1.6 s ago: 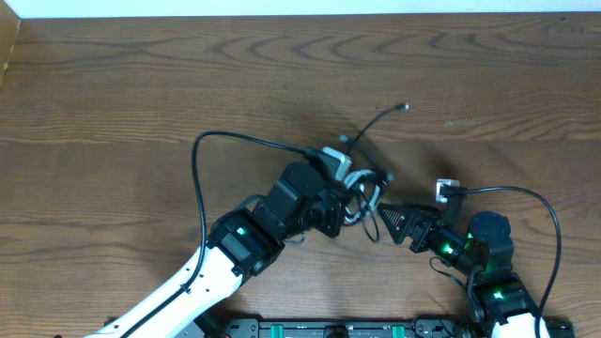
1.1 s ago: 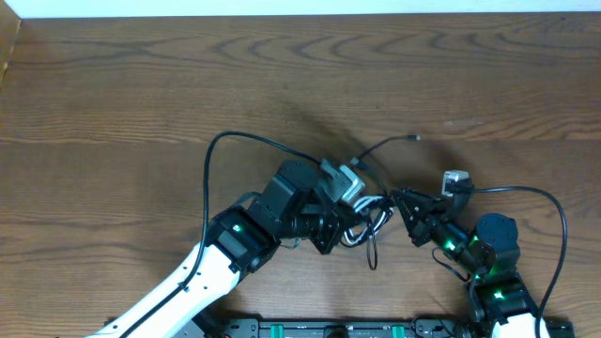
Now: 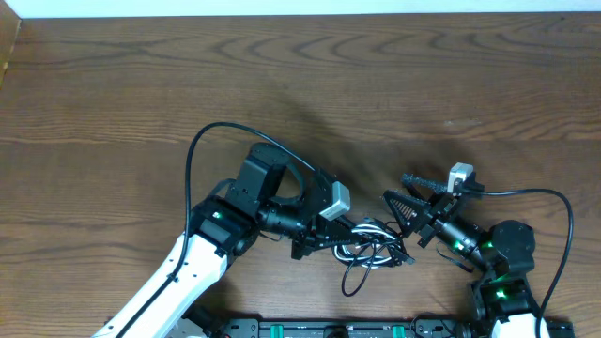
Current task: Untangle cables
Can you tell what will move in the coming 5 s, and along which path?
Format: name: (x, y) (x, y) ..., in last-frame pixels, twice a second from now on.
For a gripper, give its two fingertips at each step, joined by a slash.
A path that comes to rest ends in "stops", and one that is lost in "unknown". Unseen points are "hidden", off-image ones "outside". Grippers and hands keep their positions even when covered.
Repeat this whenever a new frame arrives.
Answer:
black cable: (374, 249) (369, 237) (363, 225) (362, 230) (362, 230) (361, 228) (362, 218) (364, 205) (362, 199) (357, 196) (347, 188)
white cable: (367, 244) (363, 234) (359, 223) (356, 230) (356, 230) (354, 228) (356, 217) (358, 202) (355, 195) (349, 191) (334, 181)
robot's left gripper: (359, 235)/(359, 238) (353, 199)/(354, 201) (353, 199)/(354, 202) (349, 208)/(350, 210) (349, 207)/(349, 210) (349, 207)/(350, 209) (357, 189)/(358, 192) (346, 170)/(348, 171) (338, 171)/(339, 171) (337, 169)/(339, 170) (314, 159)/(316, 159)
robot's right gripper: (386, 193)/(401, 179) (383, 205)/(394, 193) (380, 213)/(389, 198) (396, 188)/(412, 174) (393, 194)/(406, 183) (383, 202)/(395, 193) (378, 219)/(387, 217) (379, 211)/(387, 207) (383, 200)/(401, 197) (383, 205)/(395, 204) (377, 205)/(388, 215)

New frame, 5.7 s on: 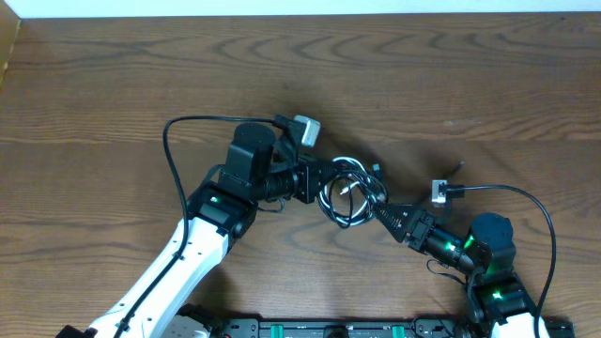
black cable: (362, 194) (358, 205) (358, 218) (359, 231) (357, 236) (357, 227) (355, 212) (358, 201) (357, 189) (356, 183) (364, 185)
white cable: (347, 192) (344, 203) (348, 217) (353, 229) (351, 233) (353, 225) (348, 210) (352, 198) (349, 184) (346, 179) (353, 181)
robot's left gripper: (337, 166)/(339, 167) (335, 177)/(337, 178) (350, 193)/(351, 195) (354, 200)/(354, 202) (354, 203)/(355, 205) (356, 196)/(357, 199) (341, 184)/(342, 185) (340, 171)/(341, 172) (329, 160)/(331, 160) stops
robot's right gripper: (374, 207)/(385, 214) (395, 192)/(407, 193) (391, 205)/(395, 205) (381, 221)/(382, 221) (371, 229)/(370, 227) (366, 238)/(366, 238) (387, 208)/(387, 208) (392, 205)/(403, 210) (384, 213)/(396, 216) (381, 214)/(392, 212) (383, 204)/(385, 223)

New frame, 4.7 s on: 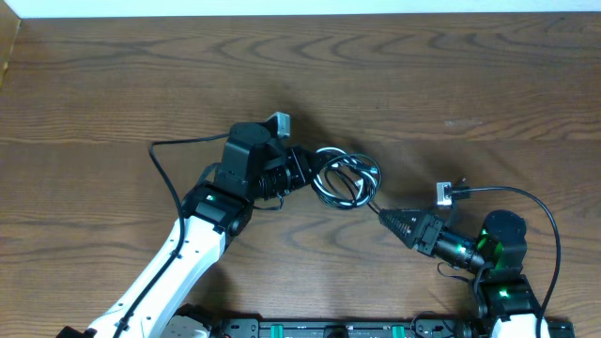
black cable: (356, 182) (370, 187) (369, 196) (368, 205) (371, 208) (367, 195) (361, 199) (357, 194) (337, 177) (320, 163) (341, 171)
white cable: (345, 177) (359, 184) (358, 196) (357, 209) (362, 215) (359, 202) (355, 208) (352, 204) (328, 183) (310, 164) (332, 176)
robot's left gripper: (320, 160)/(322, 159) (335, 169)/(337, 168) (349, 173)/(350, 172) (312, 162)/(349, 166) (317, 176)/(346, 203) (324, 189)/(346, 218) (339, 203)/(340, 205) (333, 189)/(336, 190) (298, 180)/(300, 180) (286, 158)/(289, 158) (307, 167)/(310, 168)
robot's right gripper: (381, 213)/(390, 220) (383, 197)/(382, 220) (381, 206)/(381, 207) (378, 213)/(378, 213) (379, 220)/(379, 220) (377, 198)/(377, 198) (374, 213)/(374, 213) (374, 209)/(374, 209) (373, 207)/(373, 207) (373, 206)/(373, 202) (373, 198)/(374, 189)

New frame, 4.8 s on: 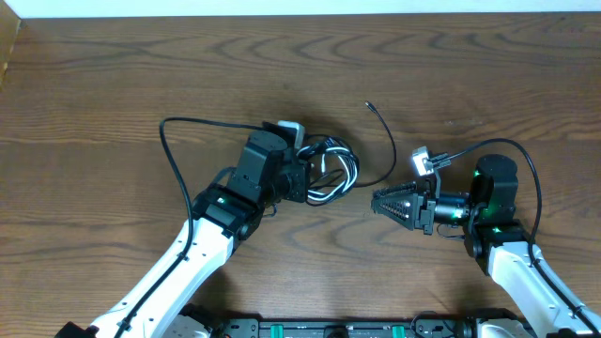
black cable: (337, 167) (346, 177) (348, 183) (344, 186) (343, 185) (345, 178) (345, 175) (349, 168) (353, 165) (350, 163) (347, 163)
white cable: (329, 171) (337, 184) (339, 191) (335, 193) (334, 192) (337, 184) (336, 180) (340, 172) (345, 168) (341, 165) (339, 165)
robot's left gripper: (304, 166)/(307, 166) (316, 173)/(319, 174) (323, 179)/(326, 180) (319, 176)/(321, 177) (323, 175)/(326, 176) (317, 178)/(322, 180) (313, 175)/(315, 175) (322, 171)/(323, 170) (328, 166)/(330, 165) (324, 162)/(326, 161) (317, 158)/(319, 158)
robot's right gripper: (373, 202)/(374, 196) (374, 192)/(376, 178) (367, 193)/(370, 182) (352, 204)/(355, 195) (345, 208)/(346, 201) (349, 216)/(349, 216) (349, 208)/(349, 199) (359, 189)/(366, 189) (369, 193)/(378, 196) (363, 201)/(374, 203) (354, 203)/(358, 198)

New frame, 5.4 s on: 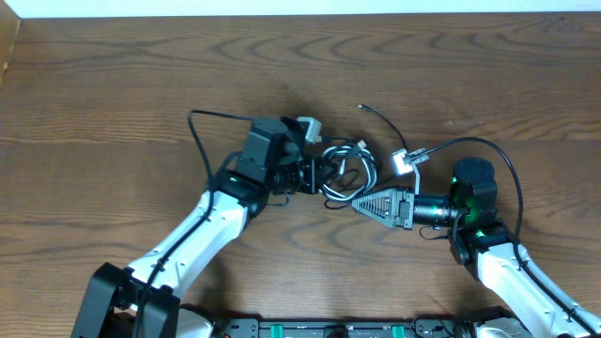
black cable: (355, 167) (357, 169) (358, 169) (348, 164) (347, 167) (347, 168) (347, 167) (347, 167) (347, 167) (345, 167) (335, 164)
white cable: (348, 172) (350, 174) (351, 175) (340, 168) (337, 170) stops
robot's left gripper: (333, 168)/(335, 168) (339, 172)/(341, 172) (334, 169)/(336, 168) (325, 167)/(327, 166) (326, 169)/(328, 169) (325, 170)/(327, 169) (325, 170)/(327, 169) (325, 170)/(327, 169) (325, 170)/(327, 169) (319, 175)/(321, 174) (314, 175)/(317, 174)
robot's right gripper: (354, 203)/(357, 200) (358, 192)/(364, 196) (358, 177)/(363, 183) (346, 167)/(351, 172) (341, 171)/(346, 179) (344, 166)/(347, 178) (341, 165)/(342, 176) (339, 167)/(339, 177) (336, 165)/(336, 170) (335, 165)/(335, 165) (341, 146)/(341, 146)

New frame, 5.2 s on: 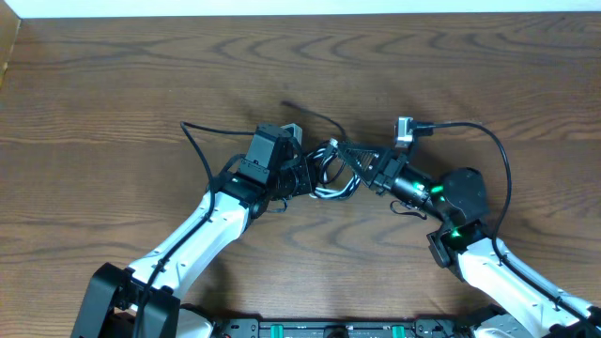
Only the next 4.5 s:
black cable: (332, 162) (336, 172) (338, 162) (340, 160) (340, 160) (340, 161) (339, 161) (338, 162) (341, 161) (345, 160)
white cable: (334, 172) (342, 180) (342, 172) (346, 170) (346, 170) (344, 170) (344, 171) (343, 172) (345, 170) (347, 168)
robot's left gripper: (312, 175)/(319, 174) (300, 179)/(330, 172) (289, 176)/(317, 163) (317, 196)/(332, 171) (325, 199)/(333, 177) (336, 194)/(342, 173) (336, 188)/(339, 177) (338, 181)/(339, 179) (335, 176)/(336, 174) (340, 152)/(341, 151)
robot's right gripper: (340, 148)/(340, 148) (337, 156)/(337, 156) (349, 151)/(349, 151) (349, 154)/(349, 154) (348, 156)/(348, 156) (348, 158)/(348, 158) (347, 158)/(347, 158) (347, 159)/(347, 159) (345, 167)/(347, 167) (359, 181)/(370, 191)

